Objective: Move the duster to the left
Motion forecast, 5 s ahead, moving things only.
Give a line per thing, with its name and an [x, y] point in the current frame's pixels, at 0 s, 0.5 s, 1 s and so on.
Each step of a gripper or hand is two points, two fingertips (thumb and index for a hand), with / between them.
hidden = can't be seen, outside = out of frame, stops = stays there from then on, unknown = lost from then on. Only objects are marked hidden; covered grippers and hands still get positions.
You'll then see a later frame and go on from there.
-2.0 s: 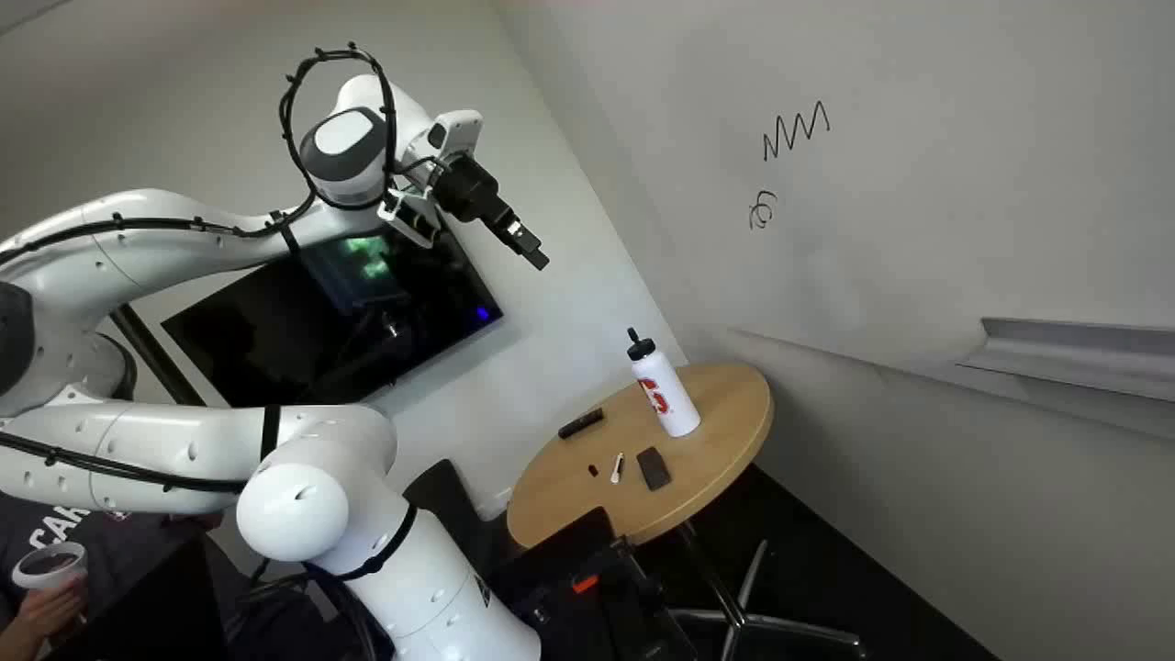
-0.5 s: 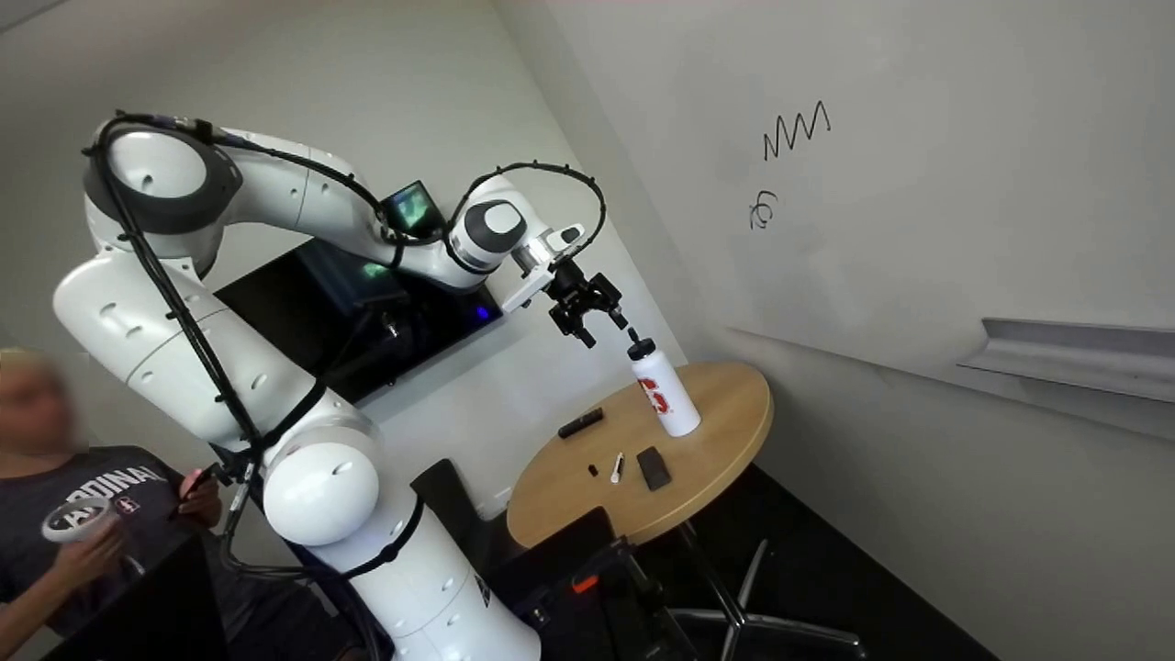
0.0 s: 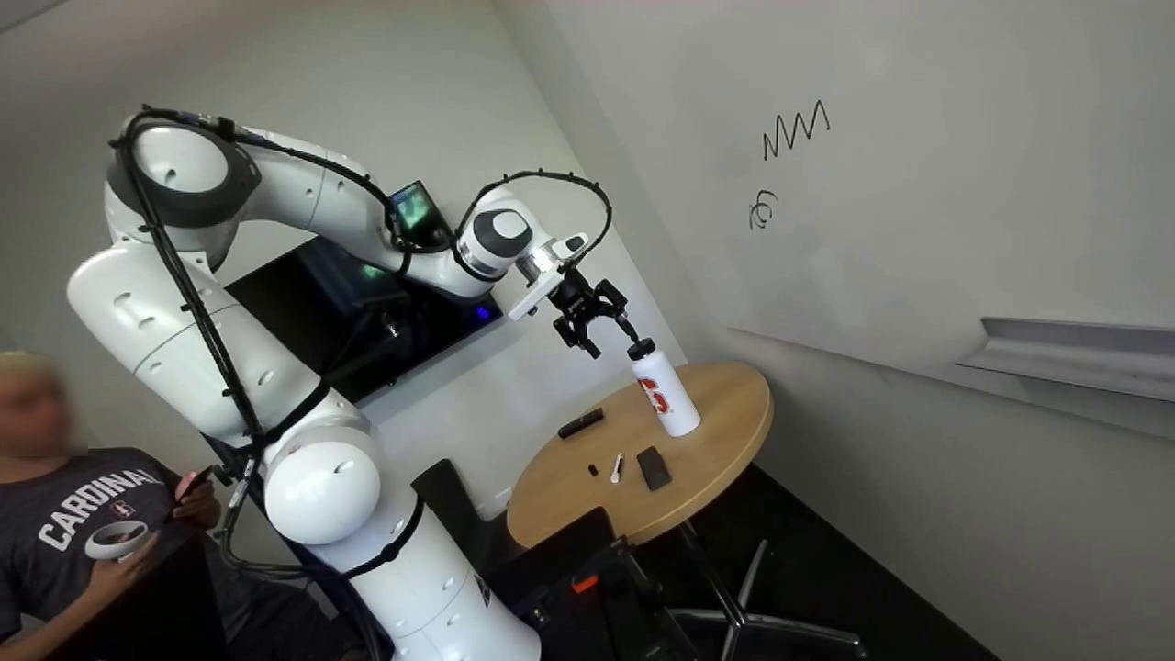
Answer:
black rectangular duster: [654, 468] [654, 468] [654, 468] [654, 468] [654, 468] [654, 468] [654, 468] [654, 468] [653, 468] [647, 468] [624, 467]
human hand on the left: [117, 556]/[156, 536] [114, 558]/[153, 538] [73, 575]/[111, 571] [96, 599]/[125, 593] outside outside [110, 589]/[139, 582] outside outside [82, 590]/[114, 585] [28, 562]/[70, 551]
gripper: [630, 333]/[600, 355] [640, 392]/[607, 416] [643, 402]/[610, 426] [643, 411]/[612, 438] [655, 426]/[623, 449] [665, 435]/[633, 457] [660, 445]/[627, 465] [661, 454]/[628, 474] [662, 460]/[642, 473] [660, 461]/[642, 472] [631, 460]/[614, 473]

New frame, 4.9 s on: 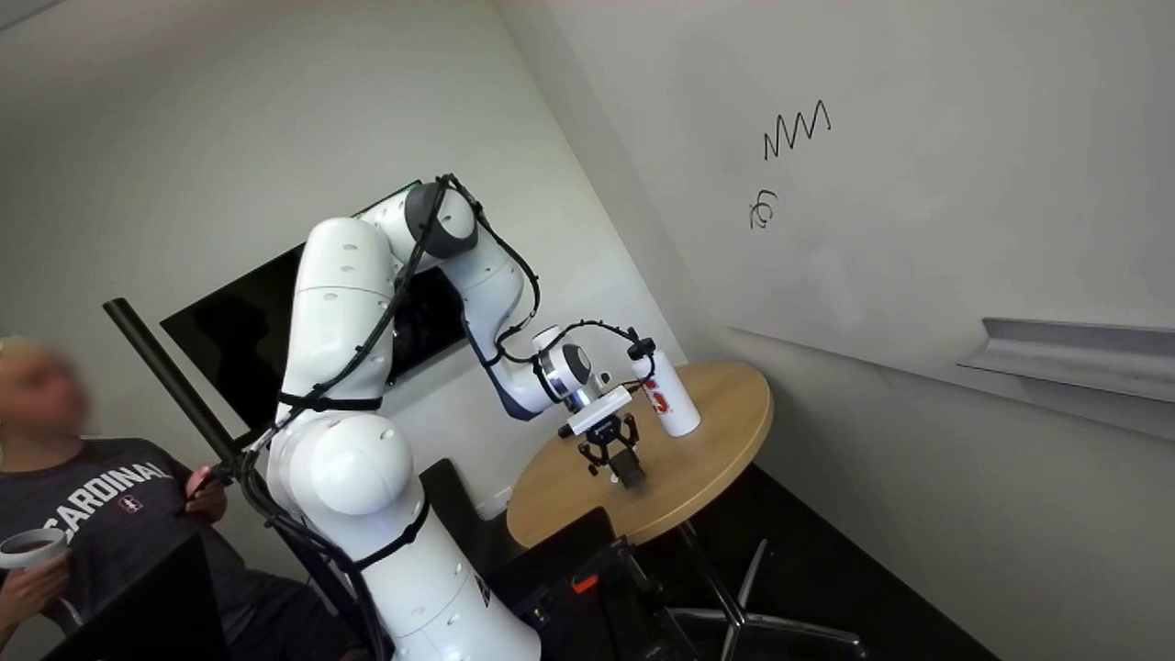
black rectangular duster: [628, 468] [597, 458] [573, 439] [577, 434] [581, 428] [585, 425] [589, 428] [595, 436] stops
human hand on the left: [26, 567]/[68, 556] [45, 530]/[85, 517] [114, 496]/[145, 477] outside outside outside outside [81, 591]/[116, 586] outside outside outside
gripper: [636, 461]/[619, 473] [602, 451]/[587, 465] [577, 432]/[566, 446] [587, 410]/[579, 423] [589, 414]/[583, 427] [589, 416]/[584, 428] [593, 422]/[589, 432] [593, 417]/[588, 433] [586, 405]/[580, 422] [564, 389]/[553, 405] [550, 381]/[530, 404]

